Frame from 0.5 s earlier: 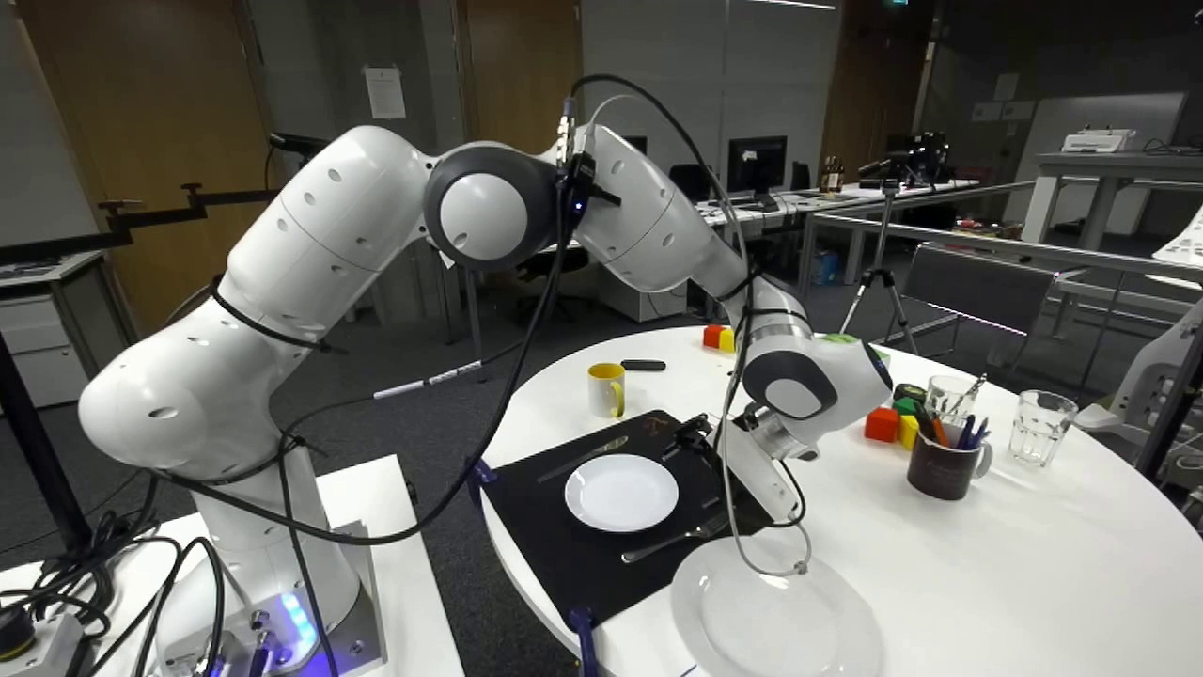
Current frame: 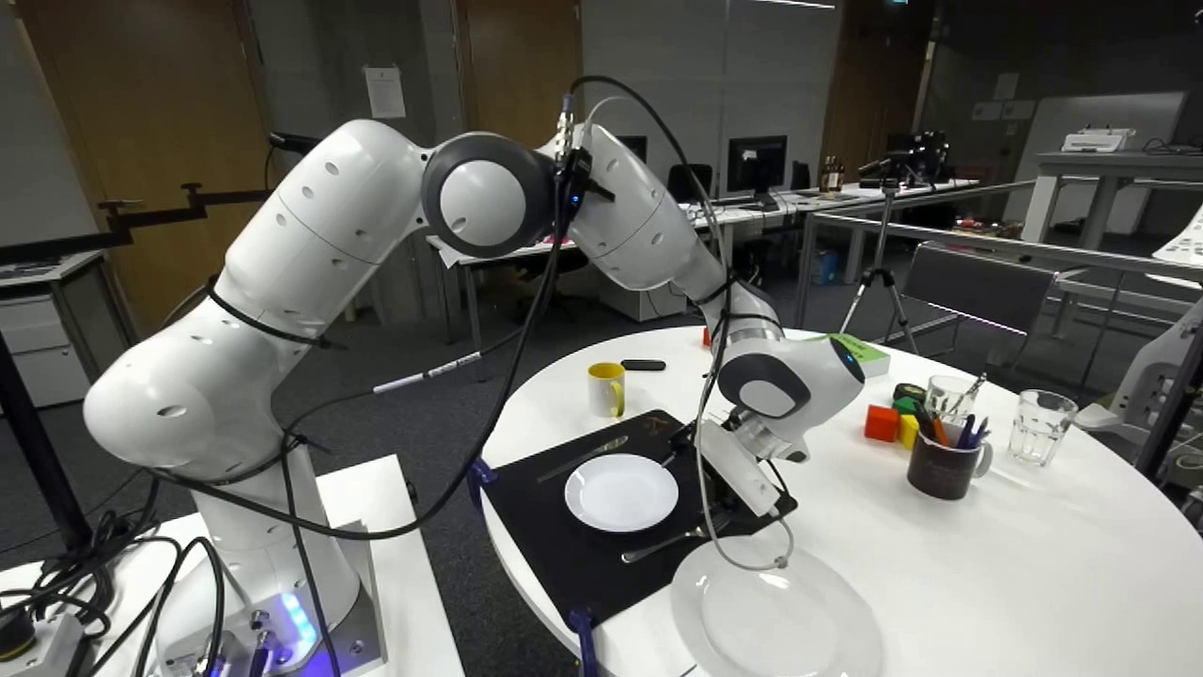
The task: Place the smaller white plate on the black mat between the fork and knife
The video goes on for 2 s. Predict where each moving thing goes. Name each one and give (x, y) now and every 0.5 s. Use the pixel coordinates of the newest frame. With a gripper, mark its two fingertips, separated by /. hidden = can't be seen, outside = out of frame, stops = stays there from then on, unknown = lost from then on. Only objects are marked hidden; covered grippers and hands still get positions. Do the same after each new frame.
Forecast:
gripper: (700, 511)/(664, 470) (705, 497)/(667, 459) (725, 478)/(683, 445) (731, 465)/(690, 431) (756, 453)/(711, 420)

